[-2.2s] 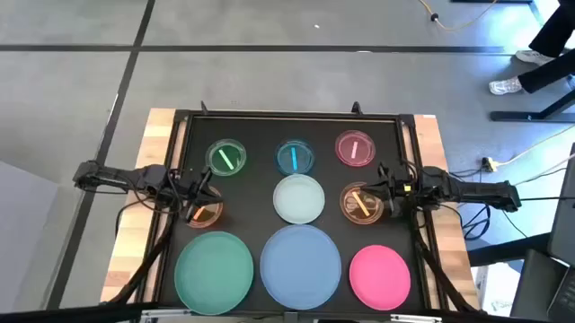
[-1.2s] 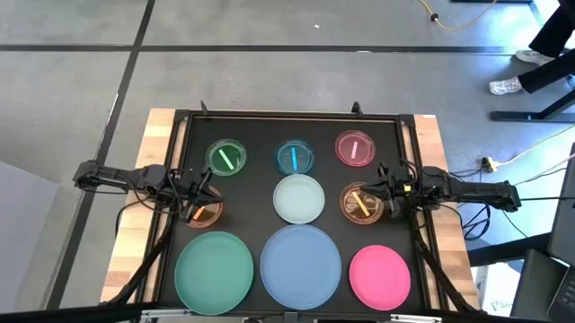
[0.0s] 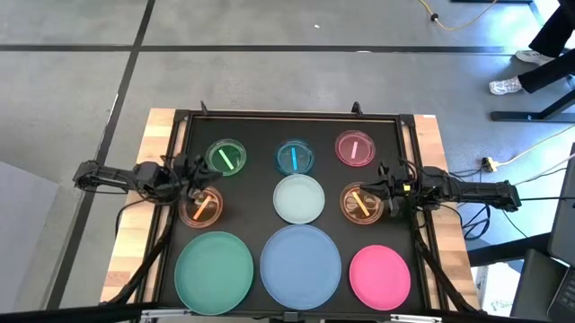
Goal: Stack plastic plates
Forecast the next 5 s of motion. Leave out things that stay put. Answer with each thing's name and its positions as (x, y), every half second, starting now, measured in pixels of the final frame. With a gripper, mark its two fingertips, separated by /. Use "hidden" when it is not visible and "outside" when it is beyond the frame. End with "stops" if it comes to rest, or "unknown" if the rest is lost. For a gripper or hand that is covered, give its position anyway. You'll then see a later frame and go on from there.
large green plate: (214, 273) (214, 273) (214, 273) (214, 273) (214, 273) (214, 273) (214, 273) (216, 272) (219, 271) (222, 270) (226, 273)
robot's left gripper: (220, 173)/(220, 173) (220, 170)/(220, 170) (228, 175)/(228, 175) (230, 172)/(230, 172) (224, 164)/(224, 164) stops
robot's right gripper: (360, 188)/(360, 187) (363, 178)/(363, 177) (364, 180)/(364, 180) (343, 185)/(343, 184) (298, 207)/(298, 207) (260, 227)/(260, 226) (241, 243)/(242, 234) (243, 248)/(244, 239) (244, 247)/(246, 237) (245, 236)/(246, 226) (249, 241)/(250, 231)

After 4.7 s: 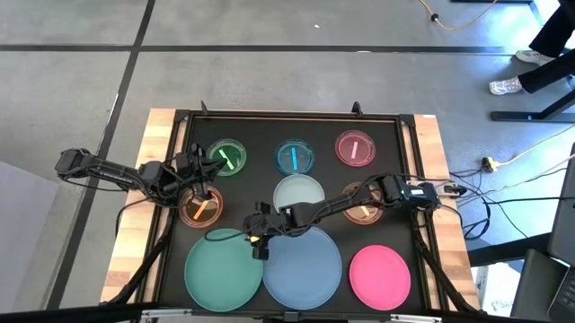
large green plate: (224, 270) (228, 275) (232, 279) (246, 282) (248, 267) (270, 257) (293, 247) (315, 237) (318, 247) (321, 258) (323, 264)
large blue plate: (301, 266) (305, 266) (310, 266) (322, 263) stops
bright pink plate: (380, 277) (380, 277) (381, 277) (393, 280) stops
robot's right gripper: (245, 240)/(246, 229) (250, 243)/(251, 233) (249, 245)/(249, 242) (246, 239)/(246, 238) (244, 227)/(244, 227) (254, 208)/(254, 208) (275, 198)/(275, 198) (314, 199)/(314, 199) (322, 221)/(322, 221) (317, 228)/(317, 225) (347, 239)/(344, 228)

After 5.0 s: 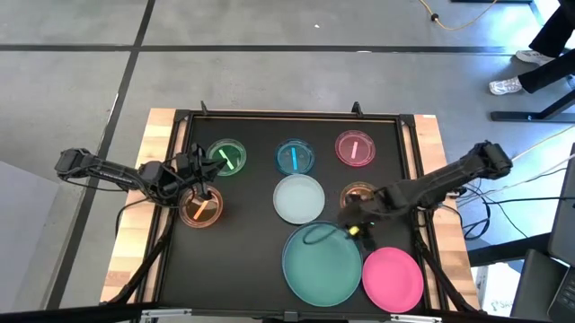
bright pink plate: (393, 280) (393, 280) (393, 280) (393, 281) (379, 277) (357, 269) (334, 261) (325, 264) stops
robot's right gripper: (347, 239)/(344, 228) (377, 248)/(375, 238) (378, 257)/(376, 248) (380, 255)/(379, 252) (383, 255)/(382, 255) (375, 255)/(375, 255) (340, 229)/(340, 229) (327, 235)/(327, 235) (327, 238)/(326, 228) (321, 194)/(324, 185) (317, 188)/(321, 181)

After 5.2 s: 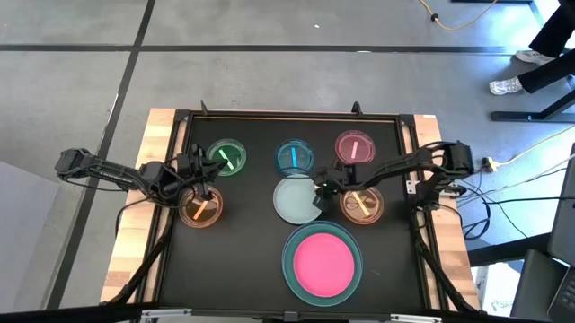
large green plate: (323, 264) (323, 264) (327, 275) (327, 275) (327, 275) (327, 275) (327, 275) (327, 275) (327, 275) (325, 272) (316, 252)
large blue plate: (323, 263) (323, 263) (327, 274) (327, 274) (327, 274) (327, 274) (327, 274) (327, 274) (327, 274) (325, 270) (317, 255)
bright pink plate: (324, 266) (324, 266) (329, 276) (329, 276) (329, 276) (329, 276) (331, 278) (332, 279) (332, 279) (329, 274) (316, 248)
pale mint plate: (298, 198) (296, 199) (305, 206) (308, 198) (322, 230) (333, 267) (332, 277) (332, 279) (332, 279) (330, 274) (316, 247)
robot's right gripper: (316, 192)/(319, 185) (314, 191)/(317, 186) (315, 185)/(316, 185) (316, 174)/(316, 174) (323, 196)/(323, 196) (327, 239)/(327, 239) (324, 249)/(324, 247) (332, 266)/(328, 258) (328, 275)/(328, 274) (322, 264)/(322, 264) (307, 237)/(307, 237)

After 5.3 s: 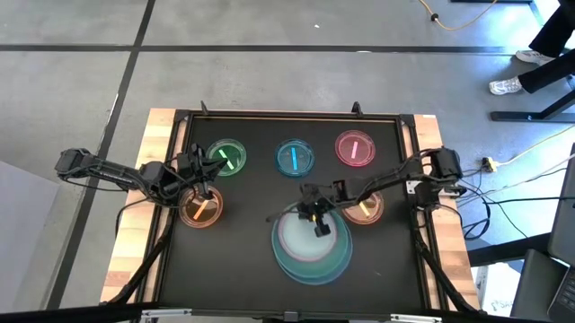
small translucent orange plate: (361, 203) (361, 203) (361, 203) (361, 203) (361, 203) (360, 202) (357, 198) (338, 200) (319, 216) (312, 223) (312, 224)
robot's right gripper: (300, 217)/(300, 217) (296, 211)/(296, 211) (306, 226)/(306, 226) (336, 221)/(336, 221) (362, 224)/(362, 222) (361, 225)/(361, 218) (358, 216)/(358, 215) (343, 215)/(343, 214) (326, 233)/(326, 233) (324, 243)/(323, 241) (330, 238)/(326, 226)

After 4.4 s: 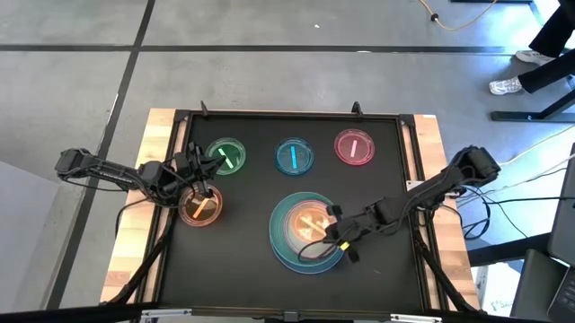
small translucent pink plate: (354, 147) (354, 147) (354, 147) (354, 147) (354, 147) (354, 145) (345, 148) (334, 172) (322, 200) (313, 223) (312, 223)
robot's left gripper: (224, 157)/(224, 157) (226, 159)/(226, 159) (252, 167)/(252, 167) (265, 169)/(265, 169) (265, 167)/(265, 167) stops
robot's right gripper: (323, 242)/(323, 242) (329, 243)/(325, 232) (339, 207)/(338, 197) (351, 173)/(354, 164) (345, 166)/(348, 158) (347, 162)/(348, 158) (345, 162)/(345, 162) (327, 191)/(327, 191) (331, 236)/(331, 236) (324, 244)/(323, 241) (325, 249)/(320, 236)

